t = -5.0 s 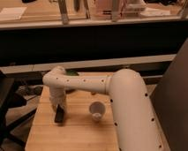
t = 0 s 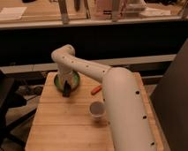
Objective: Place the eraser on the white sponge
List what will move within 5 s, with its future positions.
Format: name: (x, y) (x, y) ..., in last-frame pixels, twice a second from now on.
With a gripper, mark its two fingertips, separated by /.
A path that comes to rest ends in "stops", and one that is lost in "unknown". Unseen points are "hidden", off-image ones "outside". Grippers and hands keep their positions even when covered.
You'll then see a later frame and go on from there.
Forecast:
black eraser: (67, 89) (72, 88) (77, 87) (81, 87) (86, 86) (91, 85) (96, 84) (101, 83) (106, 82) (111, 82) (116, 81)
robot's right gripper: (68, 87)/(66, 87) (70, 86)/(68, 85) (72, 85)/(69, 84) (74, 83)/(71, 83) (76, 82)/(74, 82) (84, 80)/(83, 79) (88, 79)/(87, 79) (99, 78)/(98, 78) (105, 78)/(104, 77) (113, 78)/(112, 78) (118, 79)/(117, 78)

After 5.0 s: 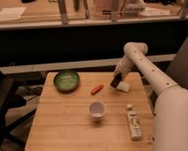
black eraser: (116, 81) (117, 81) (118, 81) (119, 81) (120, 81) (121, 81) (122, 81) (123, 82) (124, 82) (126, 82) (127, 82)
robot's right gripper: (118, 79)/(117, 78) (123, 80)/(122, 79) (125, 80)/(124, 79) (126, 81)/(123, 79) (127, 82)/(122, 79) (127, 81)/(123, 79) (127, 81)/(124, 79) (127, 81)/(124, 79) (128, 81)/(125, 79) stops

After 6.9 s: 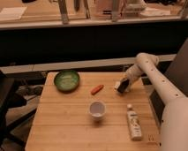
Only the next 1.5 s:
robot's right gripper: (125, 85)/(123, 84) (127, 88)/(118, 82) (130, 88)/(116, 79) (132, 85)/(118, 75)

